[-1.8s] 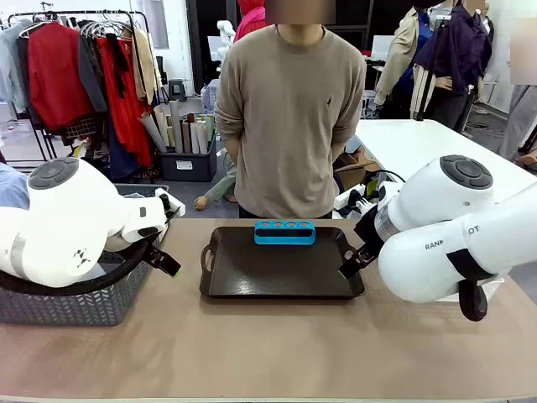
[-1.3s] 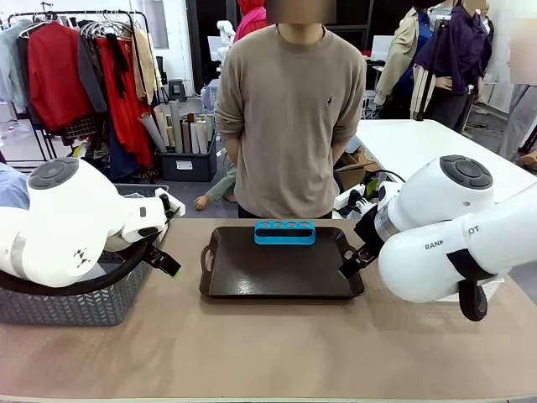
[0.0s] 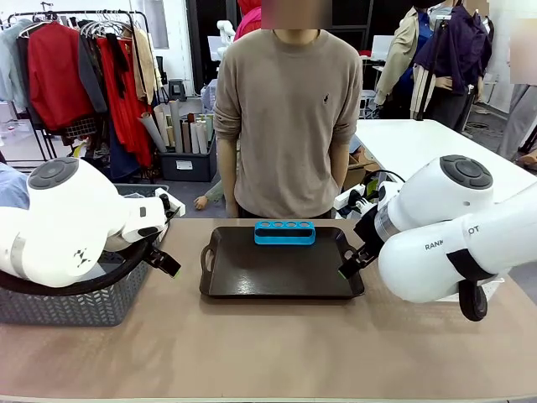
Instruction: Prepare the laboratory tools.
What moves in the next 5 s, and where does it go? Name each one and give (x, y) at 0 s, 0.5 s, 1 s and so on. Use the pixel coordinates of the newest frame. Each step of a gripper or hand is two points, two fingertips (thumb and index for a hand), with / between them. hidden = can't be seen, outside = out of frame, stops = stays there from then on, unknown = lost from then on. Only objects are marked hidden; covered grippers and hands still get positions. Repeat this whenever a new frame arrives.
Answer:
left gripper: (175, 278)/(180, 270) (183, 275)/(188, 269) (186, 251)/(191, 245) (185, 240)/(190, 234) (185, 236)/(190, 230) (181, 210)/(186, 204) (173, 170)/(178, 164) (168, 155)/(174, 150) (168, 146)/(173, 140) (167, 132)/(172, 127) (165, 117)/(170, 111)
right gripper: (345, 279)/(339, 271) (329, 280)/(323, 273) (355, 258)/(349, 251) (368, 244)/(363, 239) (367, 238)/(362, 232) (377, 205)/(372, 199) (397, 154)/(392, 148) (411, 140)/(407, 131) (410, 133)/(406, 125) (413, 121)/(409, 113) (422, 105)/(417, 97)

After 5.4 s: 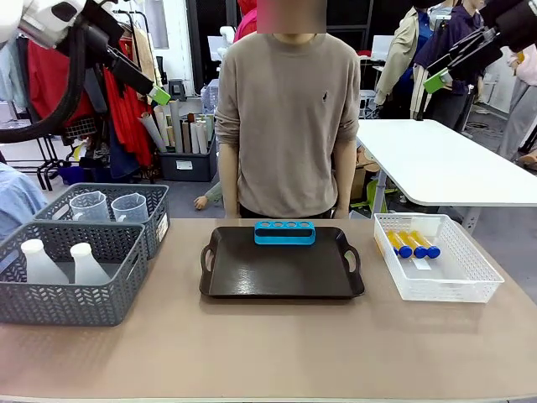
blue-capped yellow test tube: (425, 243) (425, 243) (424, 243) (424, 243) (403, 191) (335, 103) (301, 42) (286, 4) (284, 1) (295, 39) (307, 143)
left gripper: (164, 104)/(169, 98) (162, 103)/(167, 98) (162, 104)/(167, 98) (162, 104)/(167, 98) (113, 114)/(118, 109) (64, 132)/(94, 136) (53, 136)/(90, 142) (43, 148)/(80, 153) (42, 184)/(77, 186) (48, 203)/(82, 204) (58, 209)/(89, 210)
hand on the right: outside (393, 190)/(404, 192) (404, 210)/(418, 216) (422, 244)/(440, 254) (401, 181)/(416, 188) (333, 94)/(339, 82) outside outside outside (300, 32)/(297, 17) (310, 133)/(306, 124)

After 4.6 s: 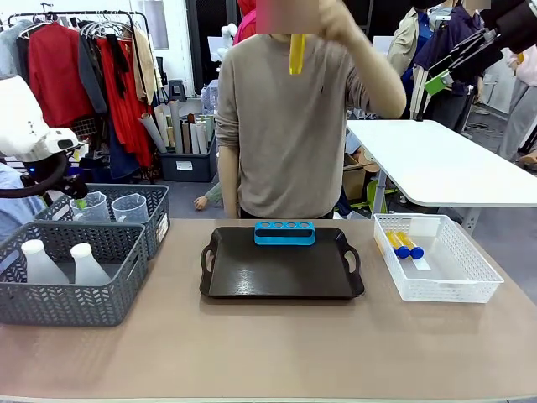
blue-capped yellow test tube: (298, 49) (309, 167) (307, 198) (306, 223) stops
blue-capped yellow test tube: (409, 244) (409, 244) (409, 244) (409, 244) (410, 244) (411, 244) (411, 244) (413, 243) (415, 241) (403, 203) (346, 125)
clear plastic measuring cup: (90, 213) (90, 213) (89, 213) (88, 212) (87, 207) (88, 190) (90, 172) (94, 153) (103, 133) (110, 136) (150, 145)
left gripper: (50, 206)/(83, 207) (60, 210)/(91, 211) (65, 215)/(89, 216) (70, 219)/(87, 220) (76, 214)/(83, 215) (75, 195)/(81, 196) (74, 177)/(80, 177) (74, 157)/(80, 157) (76, 134)/(81, 133) (82, 137)/(88, 136) (120, 143)/(126, 143)
hand on the right: (300, 32)/(297, 17) (312, 158)/(309, 150) (314, 189)/(306, 178) (323, 210)/(315, 200) (357, 199)/(368, 202) (377, 212)/(389, 214) (397, 224)/(410, 226) (408, 234)/(423, 237) (407, 241)/(426, 249) (397, 196)/(414, 203) (345, 115)/(351, 109)

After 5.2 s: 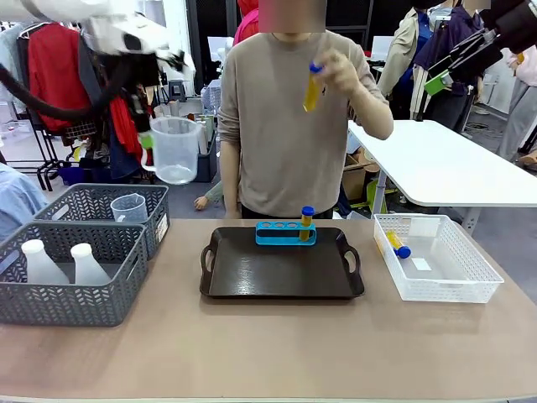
blue-capped yellow test tube: (313, 87) (298, 43) (286, 7) (286, 6) (286, 7) (290, 43) (293, 83) (293, 139) (293, 196) (293, 220) (293, 222)
clear plastic measuring cup: (175, 150) (213, 178) (245, 201) (256, 205) (293, 238) (302, 243) (309, 246) stops
left gripper: (144, 148)/(150, 147) (185, 176)/(191, 175) (220, 200)/(225, 199) (231, 202)/(236, 201) (268, 235)/(274, 234) (277, 239)/(282, 238) (284, 241)/(289, 240) (279, 234)/(284, 233) (275, 228)/(280, 226) (258, 215)/(263, 212) (239, 199)/(245, 196)
hand on the right: (315, 78)/(315, 64) outside outside outside outside outside (294, 70)/(289, 58) (293, 124)/(292, 120) (292, 179)/(294, 182) (301, 187)/(311, 193) (319, 178)/(334, 183)

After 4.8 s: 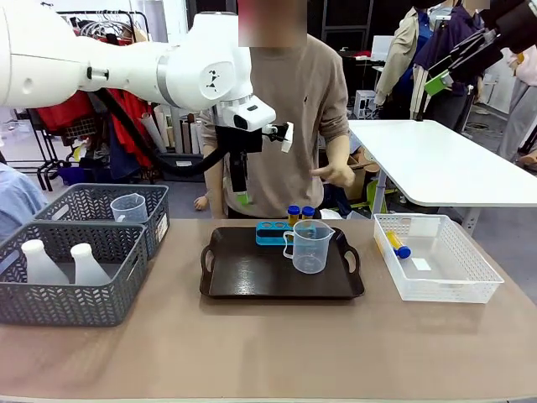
blue-capped yellow test tube: (398, 244) (398, 244) (399, 243) (403, 240) (396, 217) (343, 122) (295, 42) (287, 11) (285, 2) (285, 18) (284, 78)
left gripper: (243, 204)/(248, 201) (233, 190)/(239, 187) (193, 181)/(206, 180) (108, 177)/(138, 184) (40, 175)/(84, 187) (37, 183)/(80, 192) (18, 197)/(61, 203) (7, 221)/(51, 223) (5, 241)/(49, 240) (5, 249)/(51, 247) (8, 251)/(49, 250)
hand on the right: (311, 173)/(327, 179) (330, 185)/(343, 189) (352, 199)/(365, 204) (380, 218)/(394, 223) (393, 210)/(407, 216) (344, 106)/(350, 111) (299, 26)/(297, 24) outside outside (287, 10)/(284, 5) (285, 59)/(283, 57)

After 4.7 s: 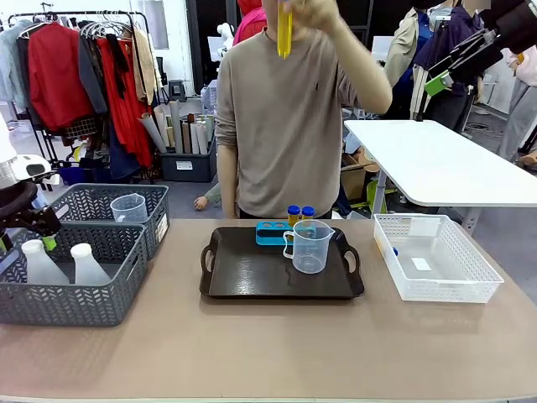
blue-capped yellow test tube: (285, 29) (283, 110) (280, 191) (280, 223) stops
blue-capped orange test tube: (386, 244) (386, 244) (386, 244) (386, 244) (386, 244) (376, 220) (359, 180) (333, 129) (293, 51) (278, 10) (276, 9)
white conical flask: (44, 271) (42, 271) (40, 270) (38, 262) (34, 219) (34, 198) (37, 191) (42, 177) (63, 128) (94, 96) (131, 100)
left gripper: (6, 251)/(51, 249) (9, 252)/(47, 251) (13, 252)/(43, 253) (13, 243)/(40, 244) (8, 196)/(36, 196) (7, 173)/(37, 173) (10, 166)/(40, 166) (13, 151)/(44, 150) (34, 97)/(64, 99) (68, 65)/(96, 69) (111, 70)/(136, 75)
hand on the right: (287, 10)/(284, 5) (284, 92)/(283, 91) (281, 174)/(281, 178) (290, 207)/(295, 212) (360, 226)/(371, 232) (378, 209)/(389, 215) (361, 167)/(370, 173) (334, 115)/(339, 114) outside outside outside

